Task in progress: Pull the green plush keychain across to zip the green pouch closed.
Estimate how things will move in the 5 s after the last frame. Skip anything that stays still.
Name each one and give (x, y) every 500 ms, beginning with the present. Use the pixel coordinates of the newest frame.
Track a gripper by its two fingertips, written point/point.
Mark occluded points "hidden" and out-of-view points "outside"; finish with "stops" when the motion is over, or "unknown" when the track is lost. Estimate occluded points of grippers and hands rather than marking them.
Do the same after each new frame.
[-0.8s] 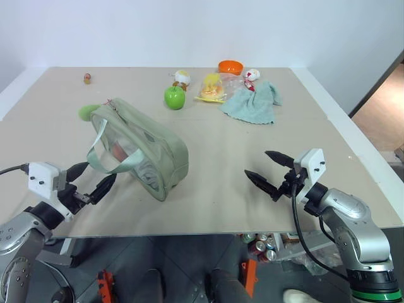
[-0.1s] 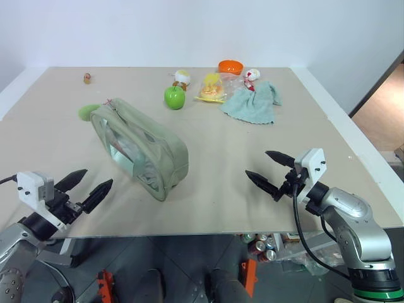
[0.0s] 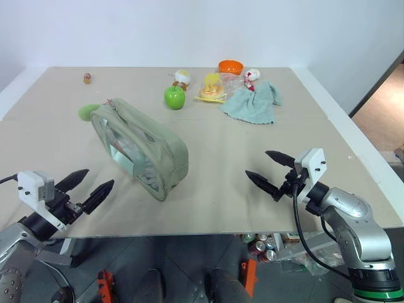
green zippered pouch: (140, 149) (138, 149) (138, 149) (150, 149) (178, 147) (191, 145) (192, 146) (193, 148) (197, 149) (201, 149) (201, 150)
green plush ring keychain: (90, 113) (86, 113) (87, 113) (94, 120) (120, 124) (136, 123) (135, 125) (134, 129) (139, 135) (143, 138) (143, 137)
left gripper: (89, 169)/(114, 179) (115, 165)/(134, 186) (122, 163)/(142, 184) (129, 159)/(150, 181) (138, 157)/(158, 180) (153, 156)/(169, 182) (166, 159)/(178, 188) (168, 160)/(179, 188) (167, 160)/(179, 188) (142, 137)/(157, 160) (138, 133)/(150, 147)
right gripper: (265, 151)/(245, 170) (186, 124)/(174, 153) (179, 136)/(173, 150) (194, 138)/(189, 146) (224, 125)/(221, 136) (251, 120)/(240, 140) (252, 134)/(236, 153) (242, 149)/(234, 159) (247, 151)/(242, 158) (253, 149)/(248, 155) (253, 147)/(248, 154)

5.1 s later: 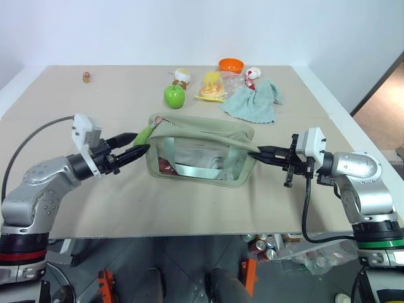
green zippered pouch: (201, 150) (203, 150) (204, 150) (204, 150) (204, 150) (208, 150) (212, 151) (213, 151) (217, 151) (218, 148) (214, 148)
green plush ring keychain: (143, 137) (165, 104) (202, 117) (205, 121) (202, 121) (203, 119) (205, 120) (214, 120) (268, 112) (288, 145) hidden
left gripper: (139, 134)/(150, 146) (161, 106)/(166, 112) (200, 116)/(206, 125) (168, 118)/(180, 142) (156, 129)/(165, 142) (162, 133)/(167, 138) (167, 137)/(170, 140) (168, 139)/(171, 142) (171, 136)/(174, 140) (172, 131)/(175, 134) (170, 129)/(175, 133)
right gripper: (252, 147)/(247, 153) (255, 148)/(250, 154) (256, 148)/(251, 155) (256, 148)/(252, 155) (255, 147)/(251, 153) (234, 110)/(225, 140) (206, 109)/(200, 131) (206, 121)/(202, 128) (261, 105)/(256, 112) (281, 136)/(277, 140) (267, 141)/(258, 158)

